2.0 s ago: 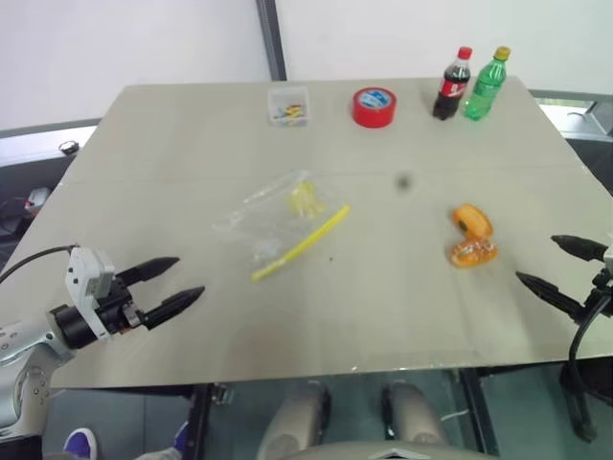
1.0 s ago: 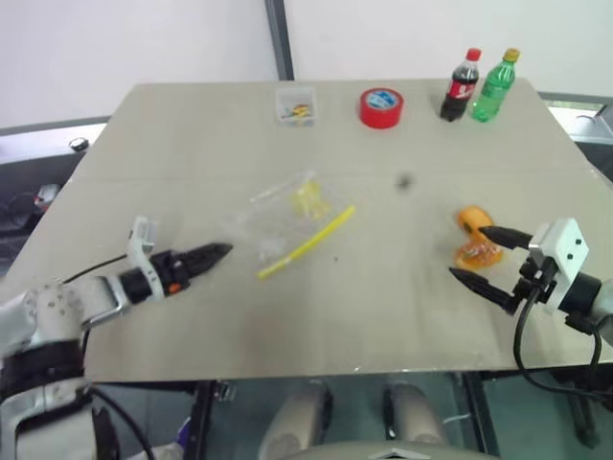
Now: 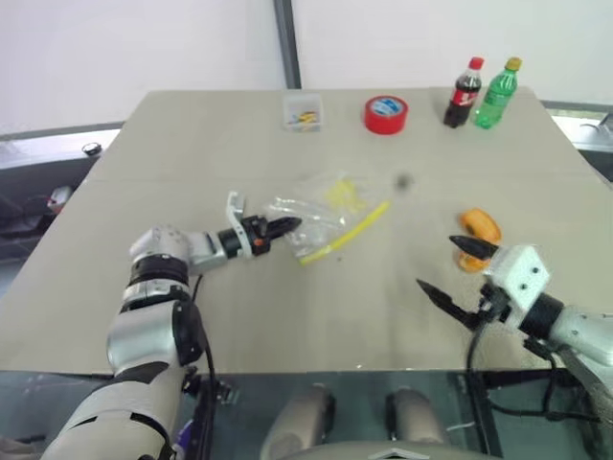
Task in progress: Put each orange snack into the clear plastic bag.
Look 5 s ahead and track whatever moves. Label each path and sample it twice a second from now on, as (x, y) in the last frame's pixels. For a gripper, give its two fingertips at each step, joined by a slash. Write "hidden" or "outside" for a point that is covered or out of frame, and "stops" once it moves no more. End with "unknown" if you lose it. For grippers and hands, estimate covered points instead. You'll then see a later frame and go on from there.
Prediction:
clear plastic bag with yellow zipper: (327, 215) (311, 209) (305, 217) (326, 206) (327, 194) (326, 192) (329, 192) (332, 190) (336, 185) (332, 192) (334, 201)
orange pastry with white sprinkles: (480, 258) (469, 251) (465, 249) stops
plain orange pastry: (480, 226) (467, 219) (463, 218) (463, 218) (463, 217) hidden hidden hidden (460, 217) stops
left gripper: (298, 224)/(302, 220) (297, 207)/(300, 204) (293, 215)/(296, 212) (291, 217)/(295, 216) (311, 217)/(321, 232) (319, 203)/(332, 218) (331, 195)/(340, 211) (339, 201)/(344, 205) (318, 198)/(322, 202) (317, 204)/(320, 208) (321, 214)/(323, 219)
right gripper: (416, 279)/(449, 238) (374, 252)/(397, 215) (355, 233)/(359, 204) (381, 182)/(377, 174) (384, 173)/(385, 167) (373, 172)/(374, 166) (367, 170)/(370, 164) (370, 173)/(373, 168) (380, 191)/(396, 178) (351, 200)/(374, 184) (348, 212)/(366, 192)

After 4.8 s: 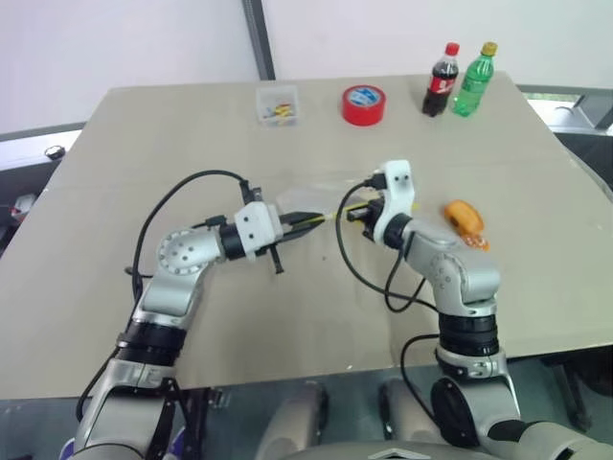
clear plastic bag with yellow zipper: (338, 202) (329, 198) (326, 194) (328, 193) (328, 193) (328, 193) (328, 207) (318, 215) (313, 210) (312, 208) (307, 211)
orange pastry with white sprinkles: (466, 248) (465, 248) (469, 250) (474, 251) (487, 264) (485, 258) (401, 227) (352, 214) (346, 212) (345, 210) (340, 213)
left gripper: (323, 215)/(325, 219) (319, 213)/(321, 218) (315, 209)/(318, 213) (315, 207)/(317, 210) (314, 208)/(317, 212) (317, 208)/(320, 212) (320, 224)/(323, 228) (317, 235)/(320, 239) (314, 230)/(318, 234) (311, 225)/(315, 229) (306, 225)/(310, 230)
right gripper: (349, 208)/(370, 196) (347, 218)/(359, 184) (399, 231)/(427, 199) (442, 241)/(483, 226) (467, 267)/(500, 249) (459, 259)/(495, 247) (377, 231)/(408, 217) (329, 219)/(360, 206) (325, 221)/(354, 203) (326, 221)/(354, 199) (325, 224)/(350, 198)

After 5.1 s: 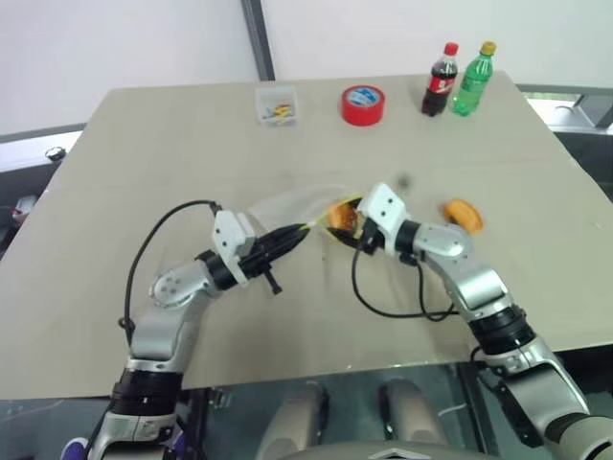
clear plastic bag with yellow zipper: (306, 211) (306, 210) (312, 210) (321, 208) (323, 209) (320, 211) (304, 216) (286, 219) (281, 225) (291, 220) (292, 222)
orange pastry with white sprinkles: (342, 217) (341, 218) (343, 218) (345, 216) (343, 215) (342, 217) (334, 214) (319, 212) (308, 218) (313, 224) (314, 225)
plain orange pastry: (463, 217) (464, 218) (468, 218) (471, 219) (470, 219) (398, 218) (351, 221) (313, 228) (300, 225) (299, 230) (300, 230)
left gripper: (306, 224)/(310, 229) (310, 223)/(314, 228) (310, 222)/(313, 226) (308, 214)/(312, 219) (308, 210)/(312, 215) (308, 215)/(312, 219) (304, 240)/(307, 243) (303, 241)/(306, 246) (300, 235)/(304, 240) (283, 217)/(288, 222) (279, 222)/(284, 227)
right gripper: (327, 229)/(350, 200) (323, 221)/(345, 194) (340, 214)/(355, 198) (420, 211)/(455, 189) (451, 224)/(482, 207) (387, 229)/(410, 212) (342, 230)/(364, 215) (310, 243)/(333, 215) (315, 244)/(326, 209) (352, 239)/(371, 201) (346, 230)/(353, 202)

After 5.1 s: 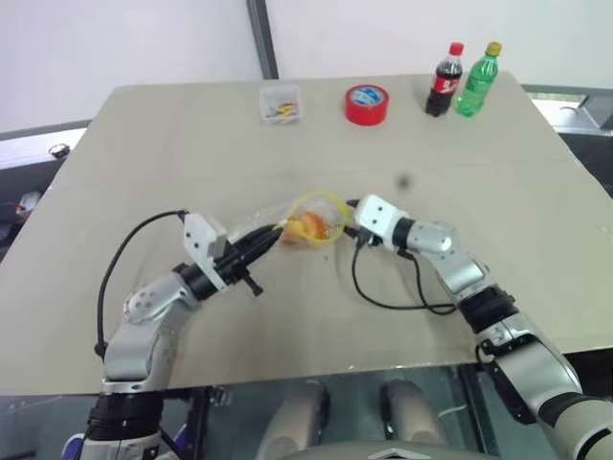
clear plastic bag with yellow zipper: (292, 222) (303, 217) (332, 165) (332, 192) (335, 196) stops
orange pastry with white sprinkles: (314, 225) (318, 214) (356, 171) (346, 190) (351, 193) stops
plain orange pastry: (300, 230) (302, 218) (339, 183) (332, 201) (335, 201) (332, 199) stops
left gripper: (279, 224)/(284, 229) (280, 218)/(284, 223) (295, 151)/(300, 156) (307, 195)/(311, 200) (310, 205)/(314, 210) (307, 209)/(310, 215) stops
right gripper: (343, 228)/(347, 202) (349, 204)/(351, 199) (401, 138)/(404, 130) (397, 210)/(405, 192) (316, 225)/(316, 196) (312, 216)/(311, 201) (312, 216)/(310, 201) (313, 219)/(311, 204) (316, 222)/(313, 207) (315, 224)/(313, 209) (308, 226)/(310, 210)

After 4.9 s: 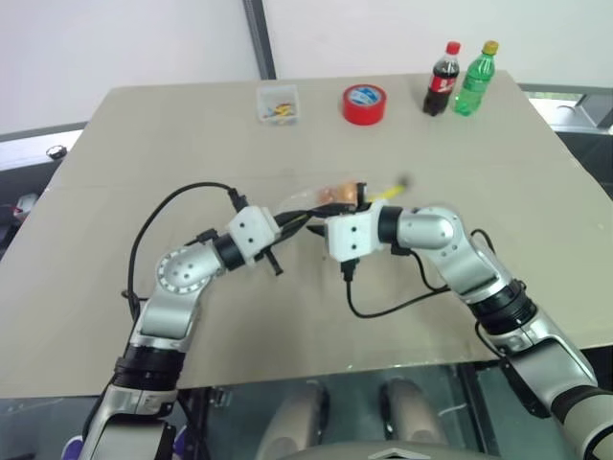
left gripper: (308, 211)/(311, 216) (307, 216)/(311, 220) (307, 218)/(310, 222) (306, 219)/(309, 224) (306, 220)/(309, 225) (305, 221)/(309, 227) (305, 219)/(309, 225) (306, 217)/(309, 222) (306, 217)/(309, 221) (306, 216)/(309, 220) (295, 192)/(299, 197)
right gripper: (306, 227)/(309, 210) (313, 223)/(312, 209) (312, 225)/(311, 210) (312, 227)/(310, 211) (312, 228)/(311, 210) (313, 229)/(311, 210) (313, 233)/(310, 212) (311, 231)/(307, 211) (310, 231)/(307, 211) (311, 220)/(308, 214) (359, 188)/(357, 182)

